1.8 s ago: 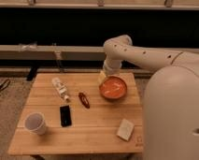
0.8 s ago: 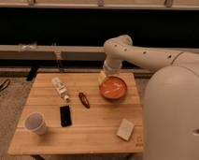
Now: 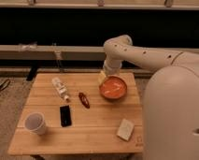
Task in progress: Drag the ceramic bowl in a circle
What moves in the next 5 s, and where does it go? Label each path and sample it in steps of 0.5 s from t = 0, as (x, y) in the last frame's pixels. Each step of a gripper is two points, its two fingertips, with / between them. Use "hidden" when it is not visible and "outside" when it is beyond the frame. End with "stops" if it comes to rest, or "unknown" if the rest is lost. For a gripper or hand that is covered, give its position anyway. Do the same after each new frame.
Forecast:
orange ceramic bowl: (113, 88) (113, 88) (113, 88) (113, 88) (113, 88) (113, 88) (113, 88) (113, 88) (108, 87) (102, 86) (97, 86)
robot's right gripper: (99, 83)/(115, 74) (99, 83)/(115, 74) (96, 87)/(110, 75) (95, 91)/(107, 79) (96, 95)/(109, 84) (97, 99)/(109, 88) (98, 101)/(107, 93) (102, 98)/(103, 96) (102, 94)/(103, 94) (94, 89)/(95, 88) (86, 91)/(86, 90)

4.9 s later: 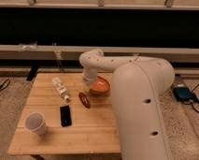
orange ceramic bowl: (97, 85) (96, 92) (106, 96) (120, 92) hidden hidden (100, 84) (94, 91) (97, 95) (107, 92) (117, 89)
robot's right gripper: (87, 90)/(87, 89) (83, 95)/(84, 95) (95, 100)/(96, 99) (109, 94)/(109, 93) (112, 86)/(112, 85) (99, 83)/(100, 82) (88, 88)/(89, 88) (83, 92)/(84, 91) (89, 95)/(90, 94) (97, 95)/(98, 95) (104, 92)/(105, 92)

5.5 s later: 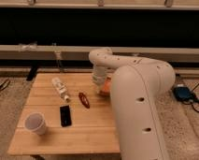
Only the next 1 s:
orange ceramic bowl: (109, 87) (106, 88) (104, 89)
robot's right gripper: (94, 95)/(100, 89) (89, 98)/(98, 88) (89, 99)/(96, 89)

